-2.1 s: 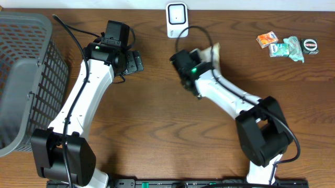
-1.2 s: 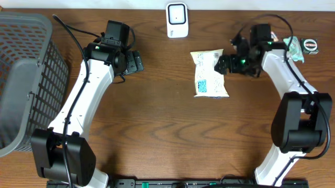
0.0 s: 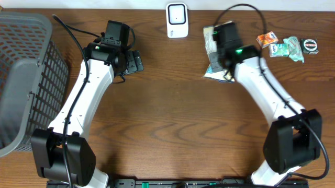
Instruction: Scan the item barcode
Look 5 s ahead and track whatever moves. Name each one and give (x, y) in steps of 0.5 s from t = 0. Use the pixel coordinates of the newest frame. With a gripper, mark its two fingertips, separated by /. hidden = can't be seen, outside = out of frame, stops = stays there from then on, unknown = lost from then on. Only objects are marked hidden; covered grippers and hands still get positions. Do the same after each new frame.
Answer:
yellow and white snack bag: (219, 53) (220, 59) (200, 73) (194, 79) (192, 81) (186, 52) (190, 33) (198, 26) (239, 36) (281, 51) (282, 51)
robot's right gripper: (223, 60)/(223, 60) (231, 69)/(231, 69) (193, 85)/(203, 76) (190, 71)/(205, 63) (188, 83)/(201, 78) (191, 66)/(191, 66) (185, 17)/(185, 17) (188, 19)/(188, 19) (249, 29)/(249, 29) (265, 45)/(291, 49) (254, 36)/(285, 41)

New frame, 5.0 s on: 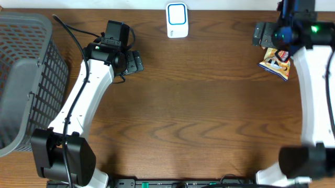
robot's right gripper: (256, 35)/(286, 41) (242, 79)/(274, 82) (241, 100)/(271, 104) (241, 105)/(271, 109) (244, 106)/(273, 110) (245, 104)/(273, 105) (242, 105)/(270, 105) stops

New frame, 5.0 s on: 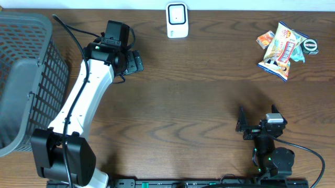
robot's left gripper: (109, 71)/(134, 63) (108, 76)/(133, 68) (106, 96)/(130, 89) (103, 106)/(128, 98) (93, 118)/(118, 109) (92, 121)/(116, 113) (89, 111)/(114, 106) (92, 104)/(118, 104) stops

